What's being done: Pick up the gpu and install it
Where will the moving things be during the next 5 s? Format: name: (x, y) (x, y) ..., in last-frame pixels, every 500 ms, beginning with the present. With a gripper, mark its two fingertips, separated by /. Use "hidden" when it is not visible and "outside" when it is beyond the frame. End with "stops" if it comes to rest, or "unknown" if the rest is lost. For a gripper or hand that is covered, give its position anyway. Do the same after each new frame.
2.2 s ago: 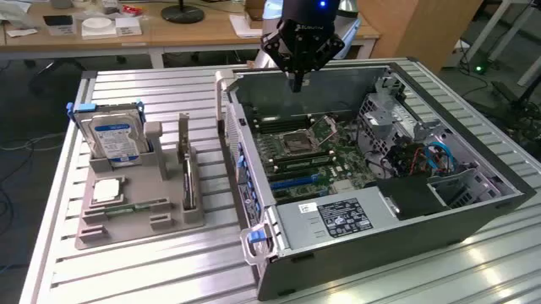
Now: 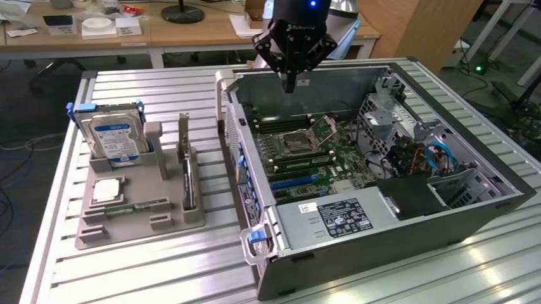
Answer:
gripper: (287, 90)/(287, 90) (285, 90)/(285, 90) (283, 90)/(283, 90) (281, 90)/(281, 90) (279, 90)/(279, 90) (276, 91)/(276, 91) (274, 91)/(274, 91) (271, 91)/(271, 91) (267, 91)/(267, 91) (264, 92)/(264, 92) (259, 92)/(259, 92)

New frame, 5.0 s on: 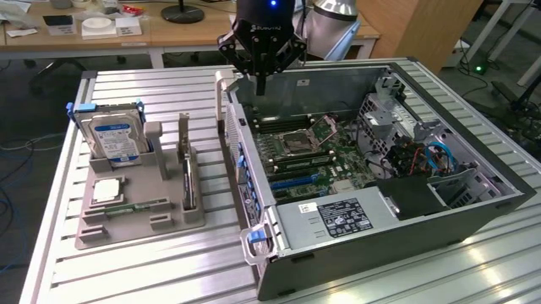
gripper: (259, 92)/(259, 92) (252, 93)/(252, 93) (245, 94)/(245, 94) (239, 94)/(238, 94) (231, 95)/(231, 95) (224, 96)/(224, 96) (217, 96)/(216, 96) (209, 97)/(209, 97) (201, 98)/(201, 98) (193, 98)/(193, 98) (184, 99)/(184, 99)

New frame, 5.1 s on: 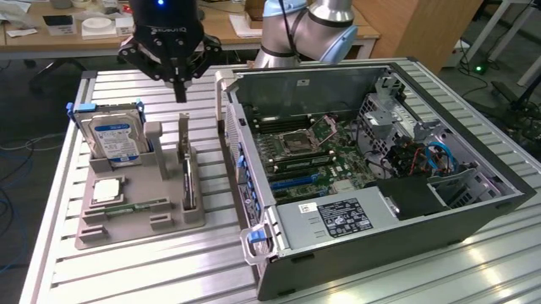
gripper: (182, 99)/(182, 99) (173, 100)/(173, 100) (163, 101)/(163, 101) (162, 101)/(161, 101) (162, 101)/(161, 101) (162, 101)/(161, 101) (164, 101)/(159, 102) (170, 101)/(153, 102) (176, 99)/(146, 101) (178, 103)/(144, 105) (180, 107)/(146, 110)

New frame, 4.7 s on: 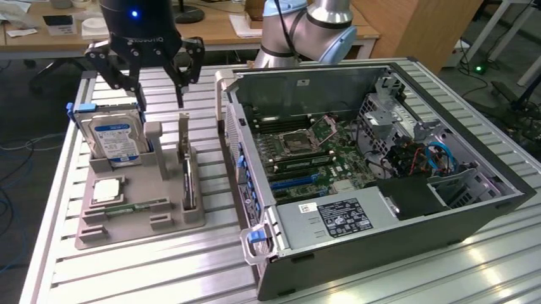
gripper: (179, 105)/(145, 107) (181, 109)/(147, 112) (184, 110)/(146, 114) (185, 116)/(148, 119) (187, 121)/(150, 124) (188, 127)/(152, 131) (190, 133)/(153, 137) (191, 138)/(155, 142) (193, 141)/(158, 145) (195, 145)/(159, 149) (196, 148)/(161, 152)

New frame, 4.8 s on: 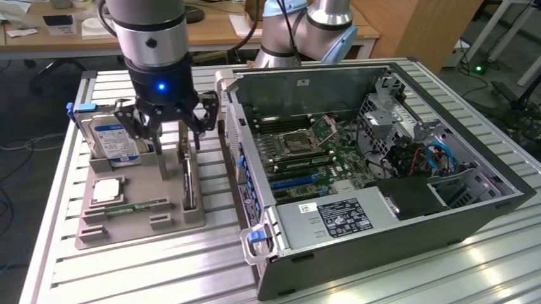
gripper: (195, 147)/(161, 151) (197, 150)/(162, 154) (197, 154)/(163, 158) (198, 157)/(165, 161) (200, 160)/(167, 165) (200, 164)/(168, 168) (201, 167)/(169, 171) (201, 170)/(170, 174) (202, 173)/(171, 177) (202, 176)/(171, 180) (203, 177)/(172, 182)

